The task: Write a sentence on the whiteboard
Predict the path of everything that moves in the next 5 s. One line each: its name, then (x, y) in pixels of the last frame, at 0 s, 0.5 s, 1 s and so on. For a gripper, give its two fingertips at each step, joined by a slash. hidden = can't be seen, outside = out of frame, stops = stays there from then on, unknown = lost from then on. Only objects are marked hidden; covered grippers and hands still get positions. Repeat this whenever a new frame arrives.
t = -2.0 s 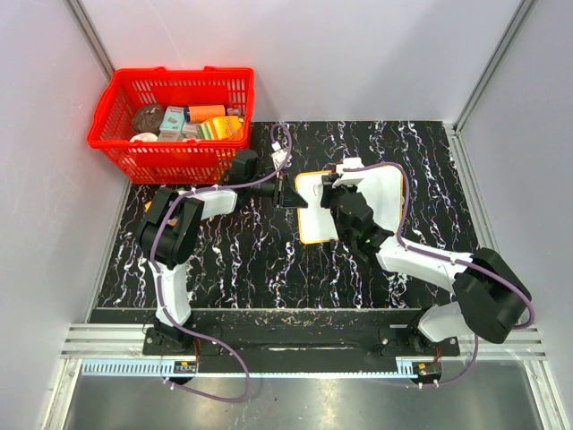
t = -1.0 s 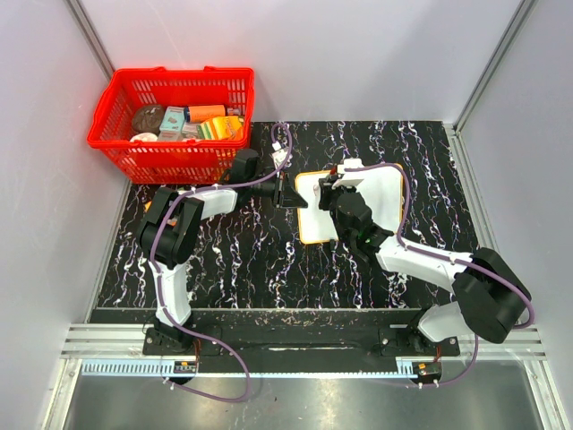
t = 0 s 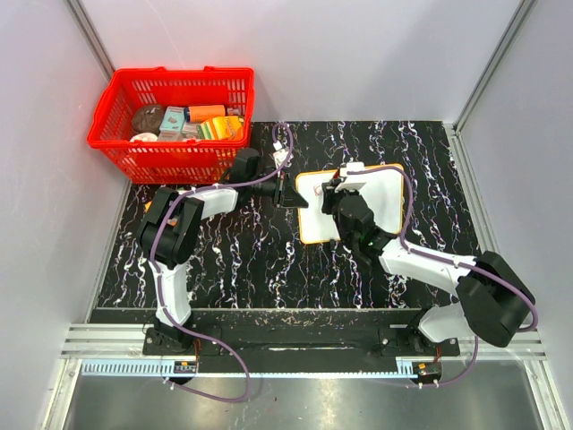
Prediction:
marker with red cap: (329, 180) (346, 177) (353, 183) (353, 195) (358, 207) (360, 211) (359, 208) (362, 216) (363, 220) stops
robot's left gripper: (308, 205)/(308, 205) (308, 205)/(309, 206) (303, 214)/(309, 222) (275, 213)/(292, 228) (325, 210)/(336, 234) (340, 238)/(340, 238) (337, 235)/(338, 236) (338, 242)/(338, 242) (337, 246)/(337, 247) stops
robot's right gripper: (328, 183)/(328, 183) (342, 177)/(342, 177) (347, 184)/(348, 184) (352, 193)/(353, 193) (338, 215)/(338, 215) (347, 220)/(347, 220) (339, 225)/(355, 219) (336, 225)/(349, 218) (341, 224)/(342, 223) (340, 226)/(340, 225) (339, 231)/(346, 226)

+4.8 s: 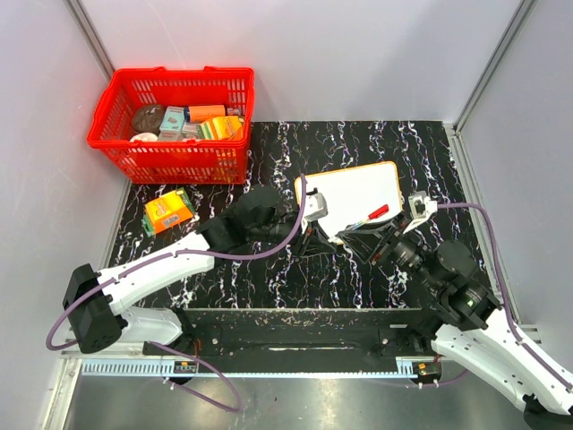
marker with red cap: (360, 223) (362, 223) (365, 223) (366, 222) (368, 214) (375, 195) (377, 186) (372, 187) (357, 196) (346, 194) (339, 193)
robot's left gripper: (336, 247)/(336, 248) (336, 248)/(336, 249) (315, 238)/(324, 262) (268, 228)/(284, 234) (290, 211)/(298, 213) (303, 200)/(311, 204) (307, 204)/(310, 206) (311, 206)/(311, 206) stops
robot's right gripper: (339, 232)/(347, 226) (339, 229)/(340, 229) (347, 227)/(347, 227) (354, 224)/(355, 224) (354, 224)/(355, 224) (354, 207)/(354, 207) (367, 189)/(368, 189) (361, 191)/(362, 191) (349, 198)/(350, 198) (337, 194)/(338, 194) (337, 190)/(338, 190)

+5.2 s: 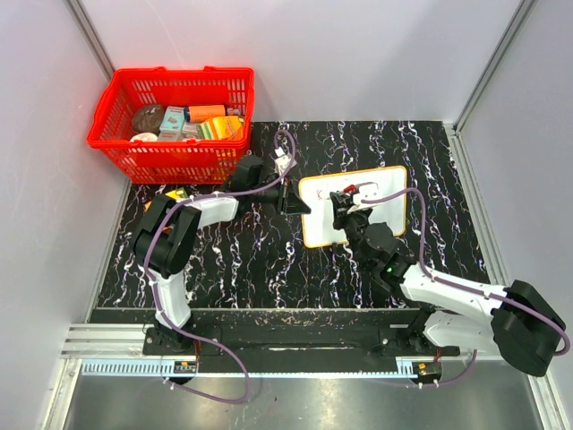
robot's right gripper: (335, 192)/(336, 191) (337, 195)/(338, 195) (331, 189)/(332, 188) (328, 187)/(329, 186) (326, 188)/(327, 188) (329, 186)/(330, 186) (328, 186)/(329, 186) (332, 183)/(333, 183) (330, 181)/(331, 181) (330, 186)/(331, 186) (334, 189)/(334, 189)

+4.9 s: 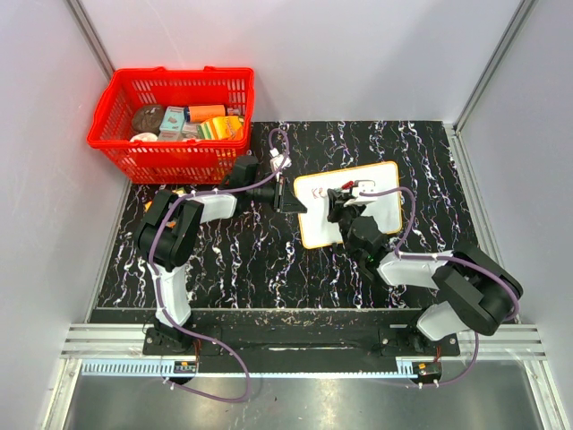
marker with red cap: (337, 191) (342, 187) (340, 187) (341, 186) (342, 184) (343, 183) (343, 184) (343, 186) (344, 185) stops
robot's right gripper: (333, 189)/(334, 189) (337, 185)/(338, 185) (336, 184)/(337, 184) (334, 186)/(335, 186) (338, 183)/(339, 183) (339, 181)/(340, 181) (336, 182)/(337, 182) (337, 185)/(338, 185) (339, 186)/(340, 187) (345, 183)/(346, 183) (343, 181)/(344, 181)

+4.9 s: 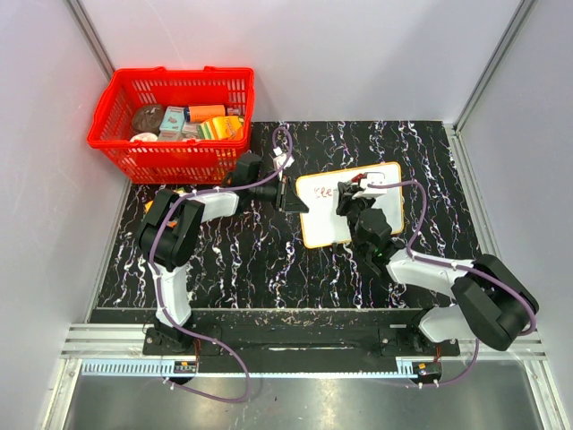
marker with red cap: (347, 183) (346, 181) (349, 185) (353, 194) (353, 189) (350, 182) (350, 180) (350, 179) (354, 180) stops
robot's right gripper: (343, 182)/(344, 182) (343, 180)/(344, 180) (344, 185)/(345, 185) (349, 197)/(350, 197) (350, 189)/(351, 189) (345, 182)/(346, 182) (345, 180)/(346, 180) (346, 179)/(347, 179) (348, 179)/(349, 179) (349, 183)/(350, 183) (347, 184)/(348, 184)

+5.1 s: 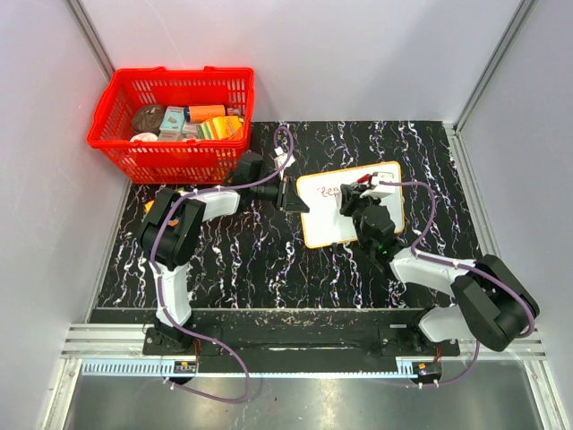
marker with red cap: (353, 184) (363, 181) (367, 180) (363, 178) (366, 178) (368, 177) (365, 177) (364, 177) (365, 179) (367, 182) (369, 184)
robot's right gripper: (346, 185)/(347, 185) (357, 181)/(358, 181) (361, 181)/(362, 181) (357, 179)/(358, 179) (361, 179)/(362, 179) (362, 176)/(363, 176) (360, 178)/(361, 178) (360, 177)/(361, 177) (359, 179)/(360, 179) (360, 184)/(361, 184) (364, 186)/(365, 186)

